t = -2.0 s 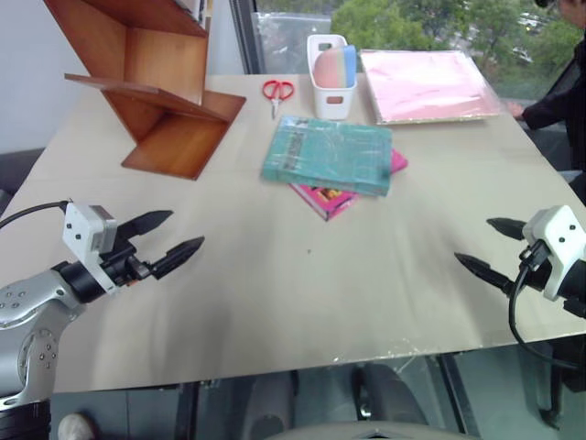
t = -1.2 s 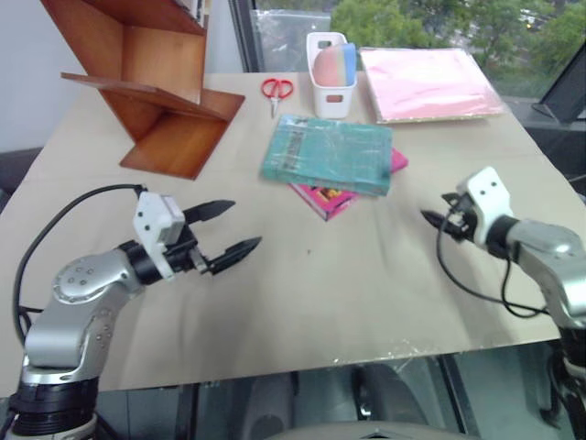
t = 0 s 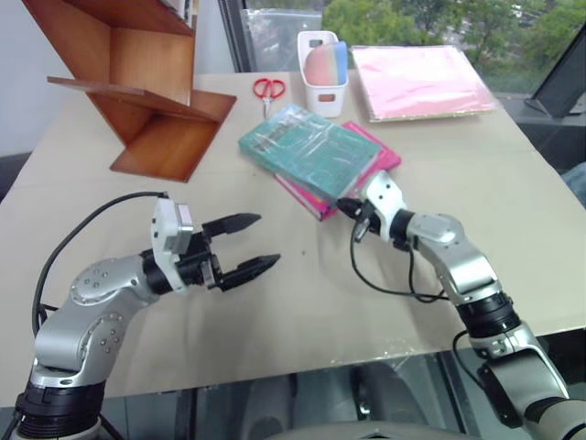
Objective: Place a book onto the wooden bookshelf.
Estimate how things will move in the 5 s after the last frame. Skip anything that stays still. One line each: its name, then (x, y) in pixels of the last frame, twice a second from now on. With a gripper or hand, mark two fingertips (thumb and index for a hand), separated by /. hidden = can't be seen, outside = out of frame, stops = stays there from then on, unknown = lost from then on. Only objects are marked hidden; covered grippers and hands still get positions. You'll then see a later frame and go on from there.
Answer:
teal book: (309, 151) (317, 151) (318, 151) (319, 151) (323, 149) (314, 158) (309, 162) (310, 161) (311, 162) (303, 156) (301, 165)
pink book: (332, 170) (340, 170) (340, 170) (342, 170) (345, 168) (340, 174) (336, 178) (337, 178) (337, 178) (331, 174) (331, 179)
left gripper: (262, 216)/(281, 256) (244, 196)/(272, 215) (303, 163)/(300, 174) (292, 145)/(288, 163) (287, 158)/(285, 168) (278, 168)/(277, 178) (272, 169)/(271, 180) (271, 159)/(269, 174) (283, 161)/(279, 180) (272, 154)/(270, 169) (273, 164)/(269, 181)
right gripper: (342, 199)/(336, 203) (340, 208)/(335, 216) (378, 182)/(354, 208) (385, 180)/(360, 206) (385, 182)/(360, 209) (381, 187)/(355, 213) (377, 190)/(352, 214) (376, 189)/(351, 214) (379, 192)/(353, 216) (379, 190)/(353, 214) (381, 176)/(354, 198)

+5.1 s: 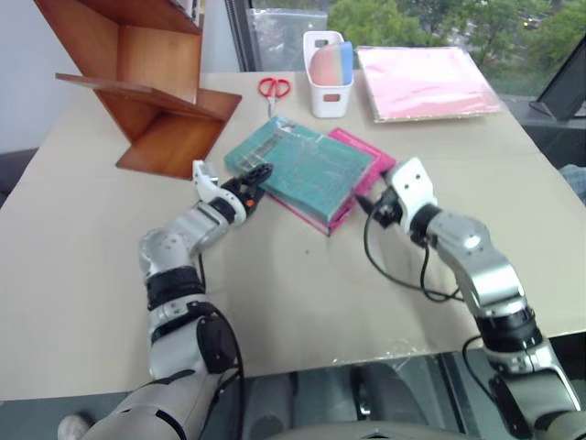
teal book: (300, 167) (295, 167) (286, 165) (286, 164) (285, 164) (287, 164) (288, 164) (290, 166) (295, 177) (296, 184) (300, 184)
left gripper: (273, 166)/(269, 183) (269, 192)/(271, 203) (257, 222)/(276, 249) (237, 222)/(254, 249) (230, 223)/(248, 247) (224, 225)/(243, 249) (219, 226)/(240, 249) (219, 224)/(240, 246) (222, 227)/(243, 246) (237, 225)/(257, 235) (248, 229)/(263, 231)
right gripper: (381, 173)/(354, 195) (367, 120)/(354, 131) (348, 152)/(339, 163) (357, 149)/(347, 164) (359, 154)/(352, 177) (309, 180)/(312, 205) (299, 171)/(303, 192) (292, 162)/(294, 176) (325, 191)/(323, 197) (340, 196)/(335, 210) (389, 221)/(369, 260)

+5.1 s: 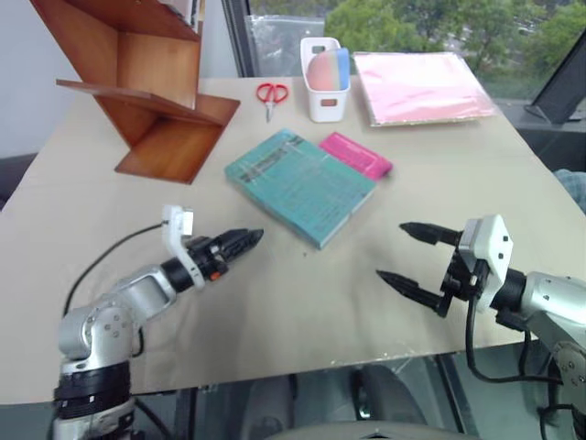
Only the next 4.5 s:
teal book: (300, 184) (304, 185) (307, 185) (309, 185) (302, 185) (282, 183) (234, 76) (173, 60) (134, 80) (129, 75)
left gripper: (250, 230)/(264, 230) (274, 216)/(271, 228) (279, 203)/(277, 221) (286, 195)/(282, 216) (282, 192)/(278, 212) (262, 199)/(260, 209) (207, 71)/(206, 90) (151, 44)/(151, 67) (119, 63)/(118, 88) (71, 32)/(92, 78)
right gripper: (399, 225)/(375, 270) (403, 225)/(378, 271) (406, 229)/(382, 277) (407, 231)/(381, 279) (407, 235)/(380, 284) (405, 239)/(378, 290) (392, 218)/(367, 267) (384, 180)/(357, 228) (377, 134)/(344, 185) (373, 125)/(340, 177)
human hand on the left: outside outside outside outside outside (507, 109)/(508, 118) (517, 100)/(516, 108) (514, 99)/(512, 106) (505, 101)/(505, 108) (509, 102)/(509, 110)

